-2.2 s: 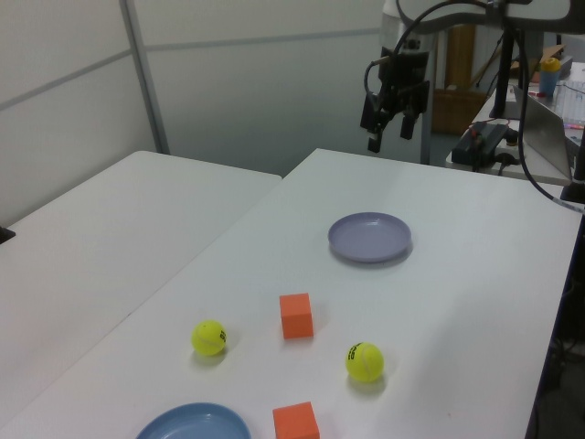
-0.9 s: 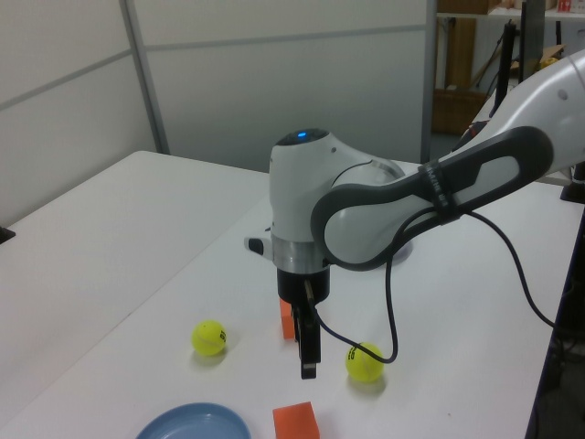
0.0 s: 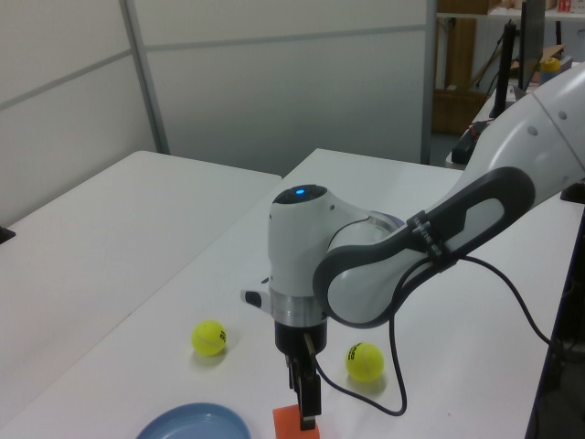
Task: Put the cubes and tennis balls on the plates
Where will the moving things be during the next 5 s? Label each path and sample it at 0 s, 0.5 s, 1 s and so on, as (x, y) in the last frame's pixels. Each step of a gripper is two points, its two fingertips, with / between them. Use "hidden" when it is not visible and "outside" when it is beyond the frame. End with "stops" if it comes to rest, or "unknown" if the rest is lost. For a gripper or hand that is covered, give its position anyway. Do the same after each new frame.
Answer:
orange cube: (296, 427) (296, 427) (294, 428) (253, 408) (210, 397) (201, 433) (204, 437) stops
gripper: (297, 389)/(307, 428) (298, 404)/outside (302, 423)/outside (260, 380)/(266, 407) (223, 394)/(221, 422) (213, 424)/outside (218, 402)/outside (265, 285)/(252, 318) (297, 243)/(295, 267) (307, 251)/(314, 273) (306, 278)/(313, 300)

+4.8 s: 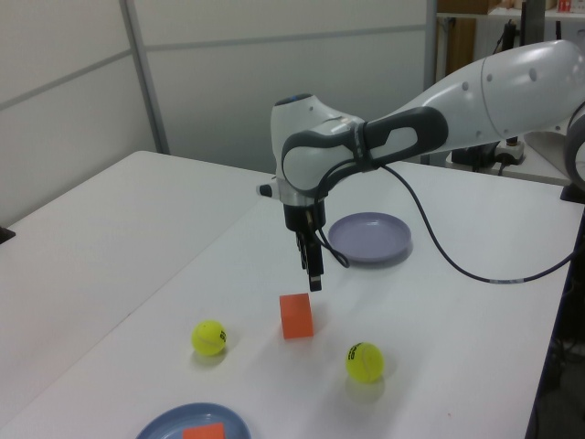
orange cube: (296, 316) (296, 316) (296, 316) (292, 304) (253, 309) (218, 351) (211, 396) (205, 415) stops
gripper: (309, 269)/(316, 290) (301, 294)/(308, 319) (294, 308)/(296, 332) (291, 302)/(294, 321) (246, 294)/(241, 314) (217, 340)/(207, 367) (211, 387)/(200, 419) (204, 406)/(193, 437) (207, 402)/outside (260, 307)/(242, 348) (351, 243)/(329, 270)

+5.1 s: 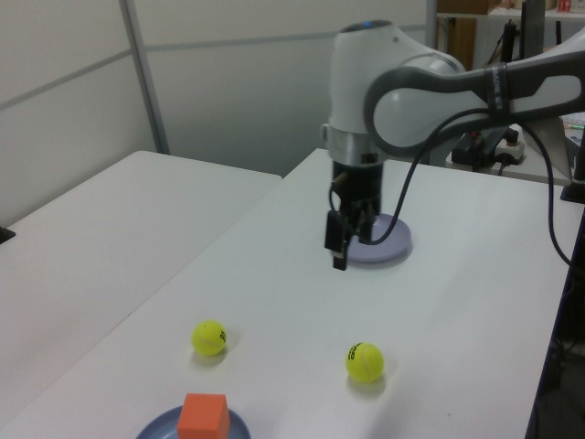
yellow tennis ball: (365, 362) (365, 362) (365, 362) (365, 362) (361, 357) (358, 298) (368, 218) (375, 212) (369, 221) (366, 225) (367, 225)
gripper: (364, 244)/(340, 268) (380, 281)/(356, 305) (373, 319)/(350, 346) (377, 340)/(354, 368) (379, 357)/(363, 378) (364, 303)/(345, 318) (385, 207)/(363, 214) (388, 213)/(367, 220) (383, 218)/(362, 225) (367, 199)/(338, 208) (289, 226)/(261, 238)

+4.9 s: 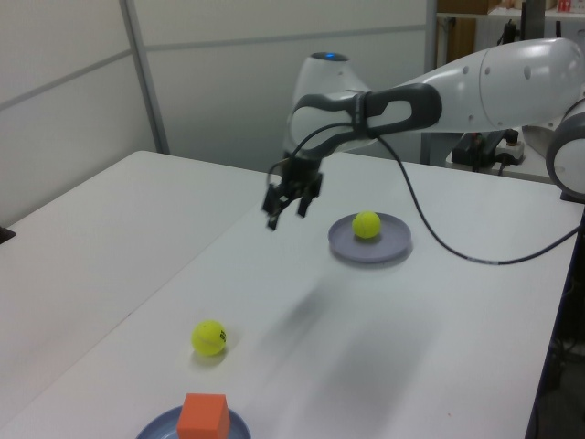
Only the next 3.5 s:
yellow tennis ball: (208, 338) (208, 338) (208, 338) (208, 336) (219, 315) (279, 251) (338, 229) (363, 234)
gripper: (302, 216)/(275, 228) (251, 267)/(219, 283) (227, 311)/(195, 332) (229, 329)/(200, 353) (215, 304)/(192, 320) (287, 237)/(265, 250) (357, 227)/(335, 238) (379, 232)/(358, 242)

